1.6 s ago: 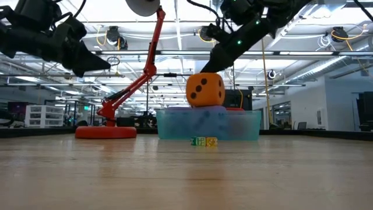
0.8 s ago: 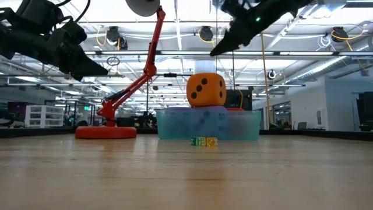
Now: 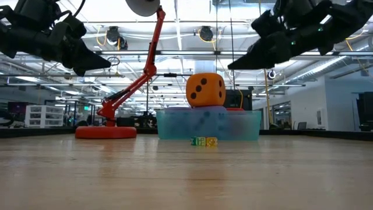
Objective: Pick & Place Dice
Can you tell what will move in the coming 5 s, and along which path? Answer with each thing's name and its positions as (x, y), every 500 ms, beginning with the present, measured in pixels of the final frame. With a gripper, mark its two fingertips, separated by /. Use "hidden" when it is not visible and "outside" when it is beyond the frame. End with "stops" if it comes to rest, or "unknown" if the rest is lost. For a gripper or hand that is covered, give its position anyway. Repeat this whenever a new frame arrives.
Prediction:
large orange die: (206, 90) (200, 90) (194, 91) (193, 91) (195, 91) (198, 92) (201, 92) (203, 92) (205, 92) (203, 94) (201, 97)
large purple die: (209, 121) (206, 121) (202, 120) (201, 120) (202, 121) (204, 121) (204, 120) (204, 119) (204, 118) (198, 120) (195, 121)
translucent teal bin: (209, 125) (205, 125) (202, 125) (200, 125) stops
robot's right gripper: (227, 66)/(227, 66) (207, 71)/(207, 71) (189, 75)/(189, 75) (190, 69)/(190, 69) (190, 48)/(190, 48) (193, 65)/(193, 65) (204, 84)/(204, 84) (212, 91)/(212, 91) (219, 98)/(219, 98) (224, 105)/(224, 105) (219, 100)/(219, 100)

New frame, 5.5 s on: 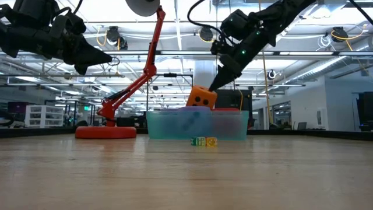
robot's left gripper: (112, 59)/(111, 58) (113, 52)/(112, 51) (112, 52)/(112, 50) (113, 53)/(113, 52) (105, 75)/(105, 74) (106, 74)/(106, 74) (107, 72)/(107, 72) (107, 66)/(107, 65) (104, 71)/(103, 70) (106, 69)/(105, 68) (110, 65)/(110, 65)
robot's right gripper: (210, 90)/(210, 90) (207, 87)/(207, 87) (197, 68)/(197, 68) (236, 39)/(236, 39) (250, 46)/(250, 46) (245, 60)/(245, 60) (243, 60)/(243, 60) (245, 71)/(245, 71) (245, 72)/(245, 72) (237, 64)/(237, 65) (206, 70)/(208, 71)

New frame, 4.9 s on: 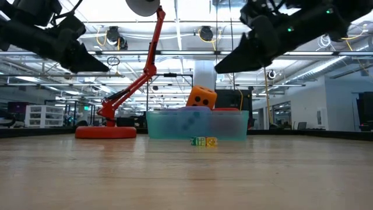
small yellow die: (212, 142) (212, 142) (212, 142) (212, 142) (212, 142) (212, 142) (211, 142) (210, 142) (209, 142) (208, 142) (217, 130)
robot's left gripper: (109, 69)/(109, 69) (114, 50)/(114, 49) (113, 55)/(112, 54) (108, 66)/(108, 66) (111, 60)/(111, 59) (111, 61)/(111, 60) (112, 59)/(112, 59) (113, 55)/(113, 55) stops
robot's right gripper: (214, 68)/(216, 70) (207, 111)/(210, 112) (214, 119)/(218, 121) (203, 127)/(208, 129) (209, 140)/(214, 141) (210, 140)/(213, 141) (206, 135)/(211, 138) (203, 134)/(207, 137) (200, 145)/(205, 147) (206, 152)/(208, 152) (205, 130)/(206, 131)

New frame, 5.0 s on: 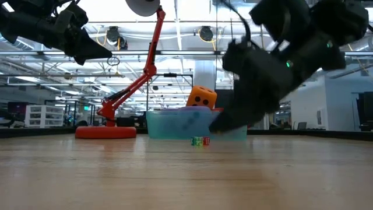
small yellow die: (217, 130) (220, 121) (222, 113) (225, 105) (232, 124) (237, 136) stops
small dark green die: (195, 141) (195, 141) (195, 141) (195, 141) (195, 141) (195, 141) (195, 141) (195, 141) (194, 141) (190, 141) (186, 141)
robot's left gripper: (112, 55)/(112, 54) (114, 49)/(114, 48) (114, 47)/(114, 46) (112, 47)/(112, 46) (110, 60)/(109, 58) (122, 85)/(122, 84) (159, 95)/(159, 94) (204, 118)/(208, 117) (201, 131)/(207, 127) (189, 140)/(194, 140) (188, 115)/(191, 113)
robot's right gripper: (205, 130)/(206, 131) (206, 86)/(206, 87) (217, 107)/(218, 107) (215, 101)/(218, 101) (223, 65)/(223, 66) (244, 61)/(244, 61) (252, 69)/(252, 70) (254, 72)/(254, 72) (254, 72)/(254, 72) (253, 68)/(253, 68) (253, 68)/(253, 68)

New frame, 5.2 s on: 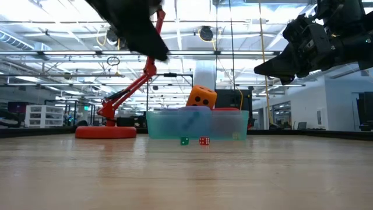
small dark green die: (184, 141) (184, 141) (184, 141) (185, 141) (185, 141) (185, 141) (185, 141) (185, 141) (186, 141) (186, 141) (183, 128)
robot's left gripper: (171, 65)/(172, 59) (103, 18)/(99, 3) (141, 79)/(135, 76) (178, 137)/(179, 138) (181, 136)/(182, 137) (184, 135)/(183, 136) (185, 134)/(184, 135) (188, 148)/(187, 149) (191, 145)/(192, 146) stops

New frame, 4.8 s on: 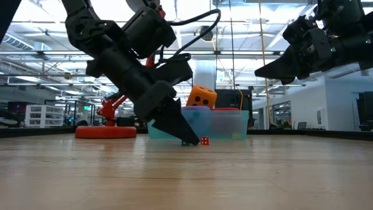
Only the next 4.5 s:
small dark green die: (185, 142) (178, 108) (173, 83) (172, 86) (175, 122) (175, 136) stops
robot's left gripper: (192, 145)/(192, 145) (191, 122)/(191, 122) (178, 65)/(178, 65) (178, 95)/(180, 95) (176, 97)/(183, 94) (145, 20)/(144, 18) (111, 19)/(110, 19) (99, 40)/(99, 39) (102, 40)/(101, 39) (105, 28)/(104, 27)
robot's right gripper: (253, 72)/(253, 72) (253, 72)/(253, 73) (253, 71)/(253, 71) (253, 70)/(253, 70) (253, 68)/(252, 70) (254, 69)/(253, 71) (259, 58)/(255, 63) (249, 39)/(244, 48) (238, 65)/(234, 72) (211, 109)/(216, 112)

